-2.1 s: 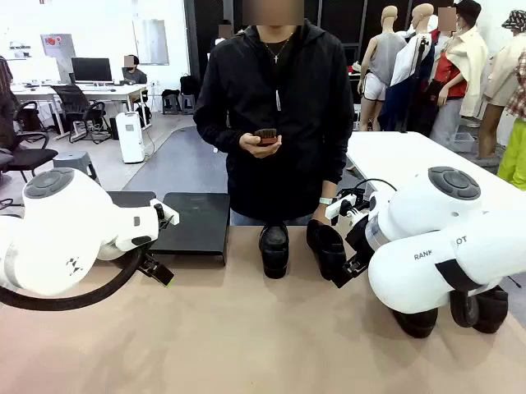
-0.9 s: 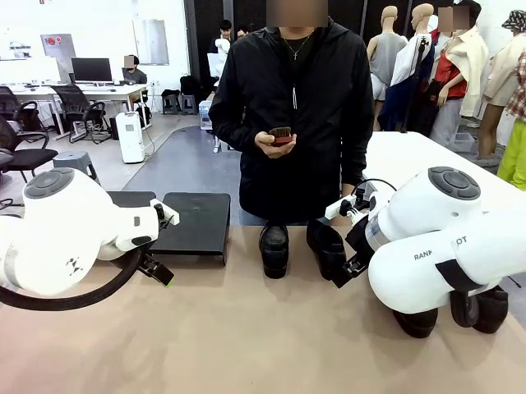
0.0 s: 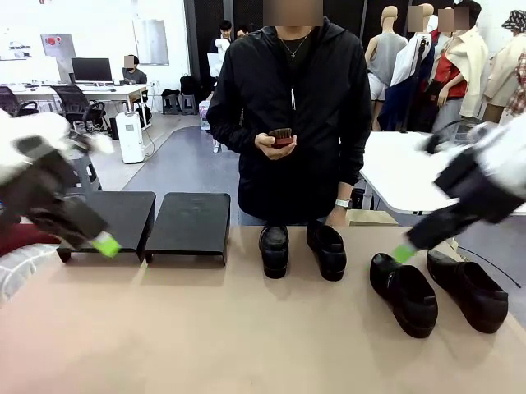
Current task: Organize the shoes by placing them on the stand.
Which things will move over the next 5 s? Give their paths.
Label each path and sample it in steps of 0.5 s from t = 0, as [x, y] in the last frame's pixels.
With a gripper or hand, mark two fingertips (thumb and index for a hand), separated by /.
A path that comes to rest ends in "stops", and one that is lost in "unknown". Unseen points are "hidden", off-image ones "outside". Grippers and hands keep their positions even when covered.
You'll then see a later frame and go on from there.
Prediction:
black leather loafer: [275, 250] [274, 236] [274, 223] [274, 209] [273, 196] [273, 182] [273, 168] [275, 165] [283, 165] stops
red-brown shoe brush: [280, 138] [278, 138] [275, 138] [272, 138] [270, 138] [267, 138] [264, 138] [270, 140] [277, 140] stops
hand on the left: [275, 140]/[296, 136] [273, 139]/[292, 136] [271, 138]/[289, 135] [269, 137]/[285, 134] [266, 136]/[282, 134] [264, 136]/[278, 133] [262, 135]/[274, 132] [269, 134]/[283, 133] [276, 134]/[292, 134] stops
hand on the right: [326, 223]/[334, 236] [320, 213]/[326, 228] [313, 202]/[319, 220] [306, 191]/[312, 212] [300, 180]/[305, 204] [293, 170]/[297, 196] [287, 159]/[290, 188] [287, 154]/[290, 184] [296, 153]/[298, 184] [298, 153]/[301, 184] [298, 150]/[302, 181]
robot's left gripper: [111, 250]/[82, 244] outside outside stops
robot's right gripper: [428, 247]/[401, 256] [444, 244]/[420, 251] [444, 244]/[420, 251] [444, 244]/[420, 251] [469, 240]/[449, 245] [473, 243]/[444, 248] [473, 243]/[444, 248] [471, 253]/[440, 258] [468, 258]/[433, 257] [451, 270]/[415, 266] [439, 287]/[404, 282]

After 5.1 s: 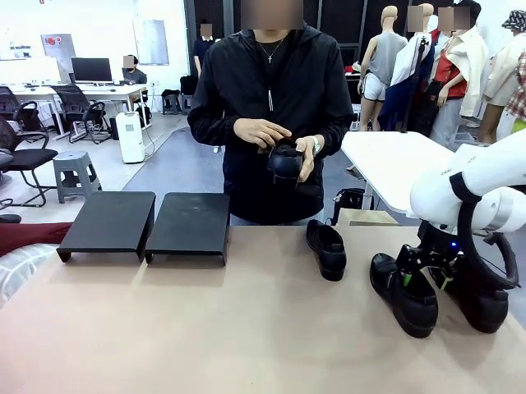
black leather shoe: [404, 295] [406, 295] [421, 284] [429, 274] [411, 270] [393, 265] [376, 265] [358, 266] [289, 285] [207, 309] [207, 318]
black leather loafer: [285, 163] [284, 167] [280, 166] [277, 173] [276, 207] [275, 242] [276, 247] [276, 251] stops
red-brown shoe brush: [276, 140] [268, 124] [264, 121] [263, 120] [269, 122] [275, 125] [277, 126] [279, 127] [275, 127] [269, 126] [269, 127]
hand on the left: [275, 132]/[291, 135] [261, 114]/[275, 124] [259, 112]/[273, 123] [259, 111]/[272, 122] [265, 114]/[277, 126] [272, 117]/[283, 130] [274, 118]/[285, 131] [276, 120]/[287, 133] [272, 120]/[283, 132] stops
hand on the right: [298, 149]/[302, 181] [295, 150]/[300, 181] [291, 148]/[295, 180] [288, 155]/[292, 186] [288, 195]/[292, 222] [288, 235]/[293, 259] [287, 214]/[287, 235] [285, 194]/[281, 210] outside outside outside
robot's right gripper: [438, 287]/[405, 283] [427, 289]/[412, 287] [423, 288]/[421, 287] [460, 270]/[457, 270] [477, 277]/[474, 276] [415, 258]/[412, 259] [522, 284]/[518, 284] [421, 265]/[418, 265] [271, 262]/[268, 262] [226, 302]/[223, 302] [224, 314]/[221, 313]

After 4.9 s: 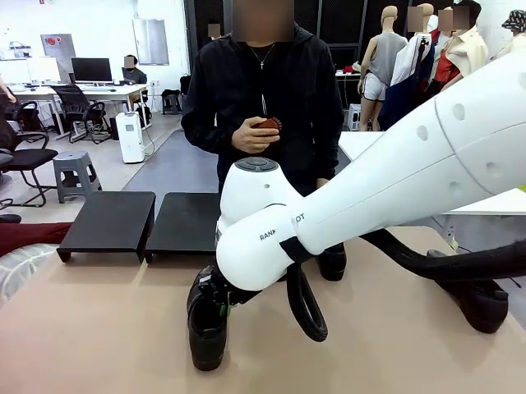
black leather loafer: [327, 250] [327, 250] [327, 250] hidden hidden [298, 171] [302, 170] [306, 169] [314, 168] [326, 166] [331, 164]
red-brown shoe brush: [268, 127] [275, 128] hidden [291, 126] [280, 126] [270, 126] [275, 126] [281, 126] [295, 130] [316, 135] [322, 136]
hand on the left: [266, 119]/[279, 131] [274, 120]/[286, 133] outside outside outside [267, 118]/[280, 130] [273, 118]/[286, 130] [278, 118]/[291, 130] [292, 122]/[306, 130] [312, 127]/[328, 131] [319, 128]/[335, 130]
hand on the right: outside [334, 232]/[346, 250] [338, 240]/[348, 266] [332, 169]/[340, 193] [322, 155]/[326, 180] [314, 154]/[314, 182] [317, 154]/[318, 183] [319, 154]/[322, 185] [328, 154]/[330, 184] [340, 152]/[341, 182] [344, 150]/[345, 180]
robot's left gripper: outside outside outside outside outside outside outside outside outside outside [159, 294]/[116, 284]
robot's right gripper: [224, 315]/[222, 314] [218, 311]/[198, 309] [260, 275]/[217, 271] [259, 288]/[213, 299] [235, 298]/[191, 325] [405, 244]/[364, 245] [513, 262]/[483, 236] [514, 261]/[487, 235] stops

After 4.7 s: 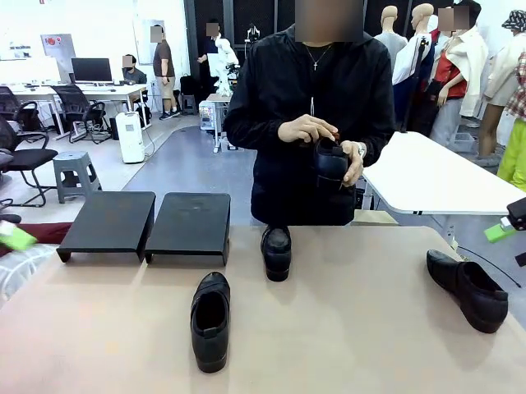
black leather shoe: [210, 322] [210, 322] [210, 322] [210, 322] [210, 322] [211, 322] [212, 321] [214, 321] [185, 309] [173, 301] [162, 294]
black leather loafer: [330, 165] [331, 163] [331, 161] [331, 159] [330, 158] [329, 156] [329, 155] stops
red-brown shoe brush: [324, 137] [321, 135] [317, 133] [315, 131] stops
hand on the left: [321, 130]/[337, 131] [318, 127]/[334, 129] [315, 125]/[332, 127] [312, 123]/[329, 124] [309, 120]/[325, 122] stops
hand on the right: [344, 152]/[345, 181] [344, 149]/[345, 180] [343, 147]/[346, 178] [343, 144]/[346, 176] [342, 143]/[345, 174] [342, 141]/[345, 173] [341, 140]/[345, 172] [341, 139]/[345, 171] stops
robot's left gripper: [37, 248]/[12, 250] [227, 295]/[179, 295] [262, 280]/[217, 290] [259, 284]/[217, 294] [253, 315]/[213, 323] [254, 315]/[222, 321] [239, 319]/[227, 321] [232, 317]/[230, 318] [205, 302]/[203, 302] [187, 281]/[185, 280] [188, 290]/[185, 289]

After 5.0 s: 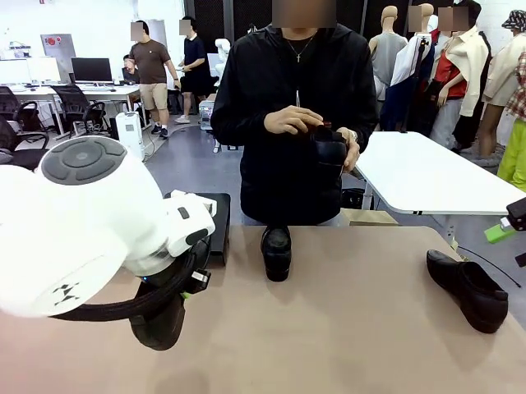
black leather shoe: [162, 294] [169, 241] [176, 201] [177, 207] [175, 209] [178, 212] stops
robot's left gripper: [188, 290]/[185, 289] [176, 210]/[174, 210] [193, 199]/[191, 198] [187, 206]/[185, 205] [188, 205]/[183, 204] [191, 201]/[172, 197] [192, 203]/[158, 198] [152, 224]/[126, 226] [67, 218]/[54, 236] stops

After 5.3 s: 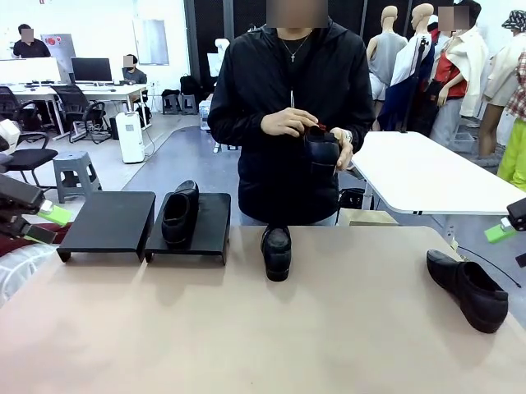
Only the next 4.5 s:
black leather shoe: [470, 291] [470, 291] [470, 291] [470, 291] [470, 291] [470, 291] [470, 291] [466, 291] [470, 283] [481, 280]
red-brown shoe brush: [311, 128] [310, 128] [310, 128] [308, 128] [307, 128] [305, 129] [302, 129] [297, 130] [278, 117] [267, 111]
hand on the left: [302, 119]/[318, 121] [302, 119]/[318, 121] [301, 119]/[317, 121] [300, 119]/[316, 121] [299, 120]/[315, 121] [298, 120]/[313, 121] [294, 120]/[310, 121] [288, 120]/[304, 121] [270, 112]/[289, 120] [262, 112]/[280, 116]
robot's right gripper: [517, 264]/[487, 238] [478, 262]/[436, 259] [480, 258]/[437, 257] [478, 272]/[440, 270] [467, 272]/[432, 267] [467, 280]/[432, 275] [463, 285]/[438, 281] [455, 288]/[447, 287] [456, 287]/[455, 286] [469, 267]/[468, 267]

